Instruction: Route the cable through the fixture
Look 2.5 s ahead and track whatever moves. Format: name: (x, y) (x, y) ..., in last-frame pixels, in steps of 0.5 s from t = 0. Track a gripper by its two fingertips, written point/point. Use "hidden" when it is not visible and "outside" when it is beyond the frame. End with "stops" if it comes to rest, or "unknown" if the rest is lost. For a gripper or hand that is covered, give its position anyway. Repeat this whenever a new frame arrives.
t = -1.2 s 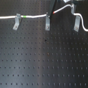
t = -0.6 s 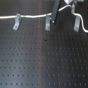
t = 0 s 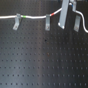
white cable with colored tape: (49, 16) (49, 16) (48, 16) (46, 16) (45, 17) (46, 18)
robot gripper: (74, 12)/(75, 10) (73, 12)/(73, 11) (71, 15)/(71, 14) (68, 20)/(69, 19) (70, 22)/(70, 21) (71, 22)/(72, 21)

